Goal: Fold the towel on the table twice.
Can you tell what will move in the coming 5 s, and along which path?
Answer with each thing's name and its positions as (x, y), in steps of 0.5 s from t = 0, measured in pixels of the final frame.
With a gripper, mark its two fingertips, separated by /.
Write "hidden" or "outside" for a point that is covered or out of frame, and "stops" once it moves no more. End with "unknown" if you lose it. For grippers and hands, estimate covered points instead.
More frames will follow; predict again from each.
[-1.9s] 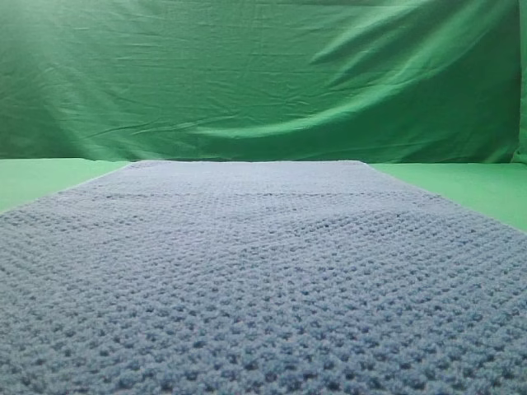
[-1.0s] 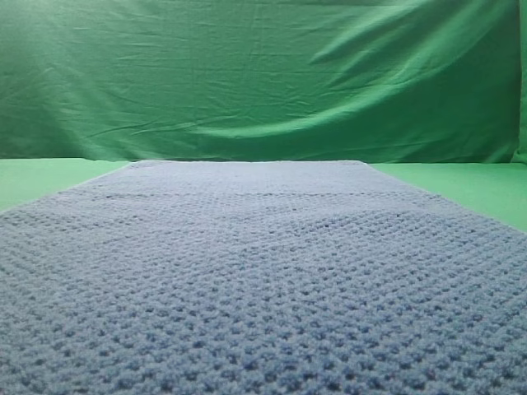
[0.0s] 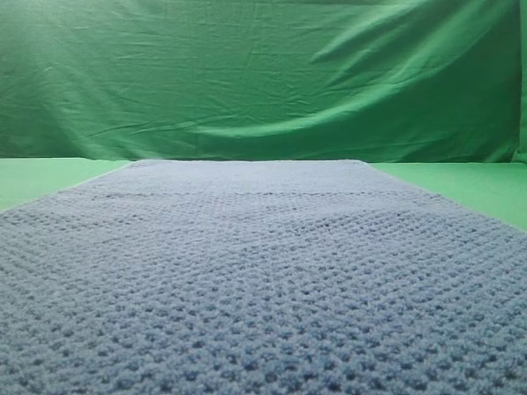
blue knitted towel: (263, 281) (263, 281) (263, 281) (263, 281) (263, 281) (263, 281) (263, 281) (263, 281) (263, 281) (263, 281) (254, 224)
left gripper: outside outside outside outside (0, 76)/(7, 72) (31, 120)/(42, 117) (35, 166)/(89, 160) (28, 182)/(103, 177) (38, 192)/(101, 193) (63, 196)/(95, 198) outside
right gripper: outside outside outside outside (477, 79)/(490, 81) (443, 129)/(458, 130) (394, 173)/(450, 172) (378, 184)/(456, 182) (380, 194)/(447, 192) (389, 197)/(422, 195) (383, 130)/(396, 128)

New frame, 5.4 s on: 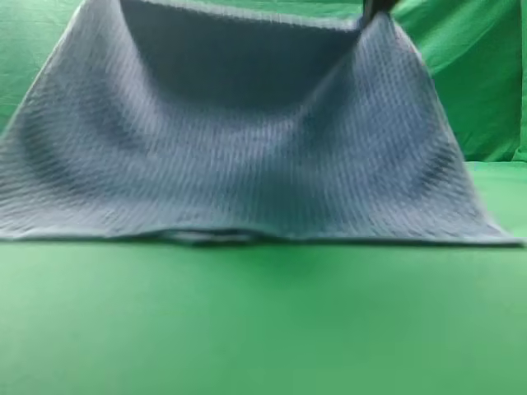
blue knitted towel: (240, 135) (246, 116) (253, 96) (261, 88) (265, 97) (263, 120) (264, 153) (264, 177) (258, 189) (262, 200) (263, 202)
left gripper: outside outside outside outside outside outside outside (48, 117)/(62, 114) (75, 133)/(88, 130) (80, 95)/(121, 81) outside
right gripper: (365, 26)/(378, 25) outside outside outside outside outside outside (444, 112)/(460, 111) (411, 150)/(426, 149) (394, 98)/(446, 90) outside

